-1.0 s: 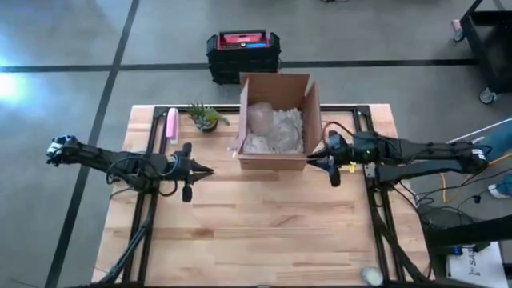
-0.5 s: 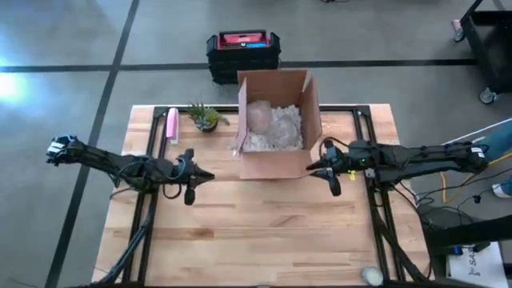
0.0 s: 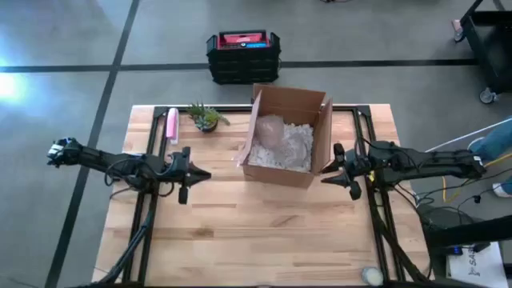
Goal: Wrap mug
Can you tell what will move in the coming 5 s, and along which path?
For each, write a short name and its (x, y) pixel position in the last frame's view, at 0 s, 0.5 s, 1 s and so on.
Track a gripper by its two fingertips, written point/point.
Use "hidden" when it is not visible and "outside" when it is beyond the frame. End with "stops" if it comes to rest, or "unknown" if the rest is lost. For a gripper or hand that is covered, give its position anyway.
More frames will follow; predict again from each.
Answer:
left gripper: (211, 174)/(211, 177) (211, 174)/(211, 176) (210, 178)/(209, 181) (207, 181)/(206, 183) (206, 172)/(205, 175) (205, 166)/(204, 169) (204, 169)/(203, 171) (203, 168)/(203, 171) (202, 166)/(202, 169) (203, 166)/(202, 169) (201, 179)/(200, 182)

